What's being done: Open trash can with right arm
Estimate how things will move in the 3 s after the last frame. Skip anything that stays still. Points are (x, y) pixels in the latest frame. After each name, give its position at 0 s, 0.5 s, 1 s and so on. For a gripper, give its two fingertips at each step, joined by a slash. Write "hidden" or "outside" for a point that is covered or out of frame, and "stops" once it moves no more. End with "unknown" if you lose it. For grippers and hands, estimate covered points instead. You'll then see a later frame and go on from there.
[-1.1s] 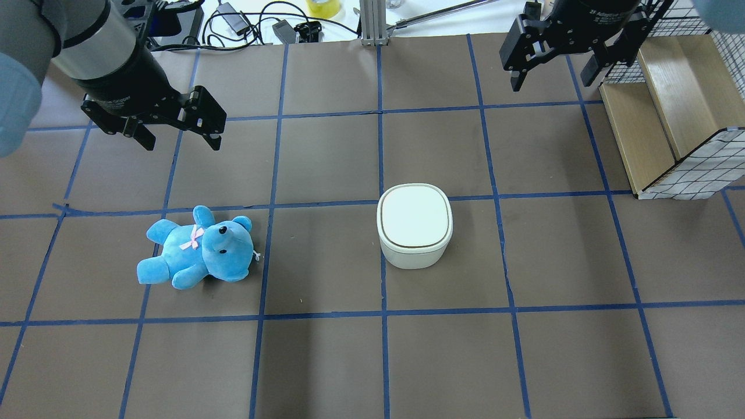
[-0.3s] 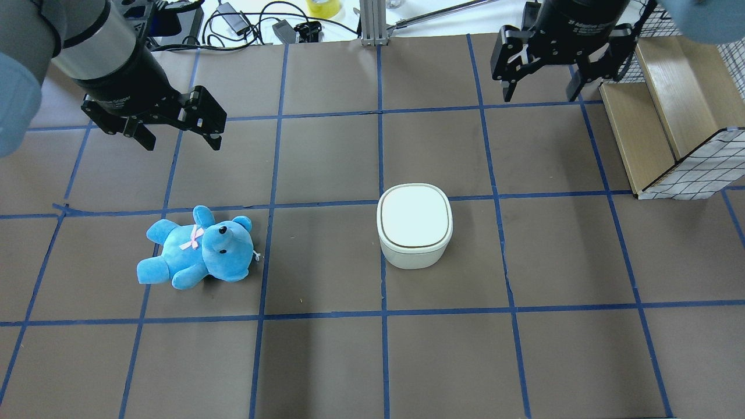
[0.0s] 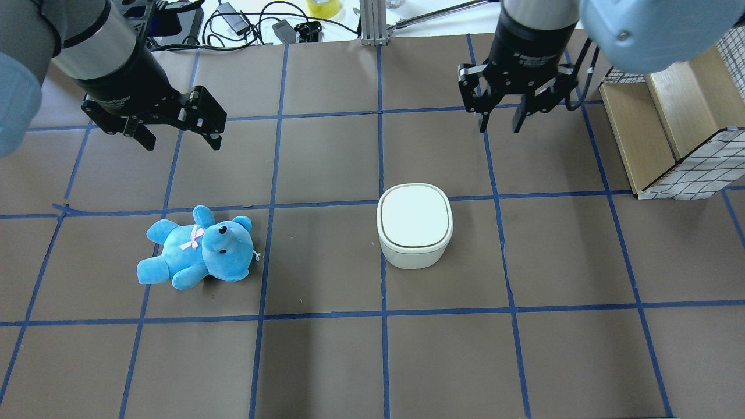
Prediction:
white trash can lid: (414, 215) (414, 215) (414, 215) (411, 213) (404, 208) (398, 205) (398, 205)
robot's right gripper: (481, 127)/(515, 127) (447, 184)/(448, 184) (442, 215)/(442, 215) (439, 220)/(439, 220) (429, 182)/(458, 183) (480, 111)/(546, 114) (527, 80)/(594, 81)

